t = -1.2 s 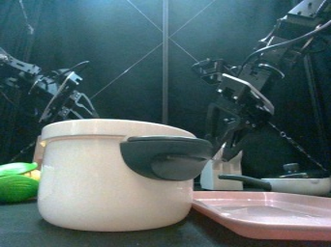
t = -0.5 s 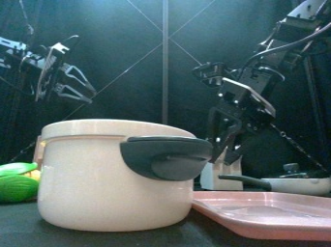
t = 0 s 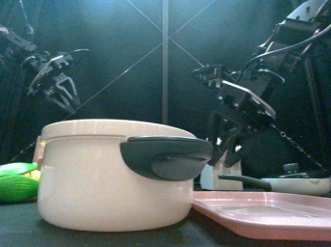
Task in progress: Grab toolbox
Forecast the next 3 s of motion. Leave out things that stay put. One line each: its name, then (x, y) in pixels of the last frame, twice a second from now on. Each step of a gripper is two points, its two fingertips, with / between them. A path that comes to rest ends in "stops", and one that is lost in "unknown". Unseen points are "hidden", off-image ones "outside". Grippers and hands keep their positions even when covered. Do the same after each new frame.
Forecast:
left gripper: (79, 105)/(74, 113) (65, 120)/(56, 127) (59, 124)/(48, 131) (56, 126)/(45, 134) (54, 130)/(42, 138) (53, 134)/(41, 141) (53, 137)/(40, 144)
right gripper: (211, 165)/(228, 167) (210, 167)/(227, 169) (209, 168)/(227, 170) (208, 169)/(226, 171) (208, 170)/(225, 172) stops

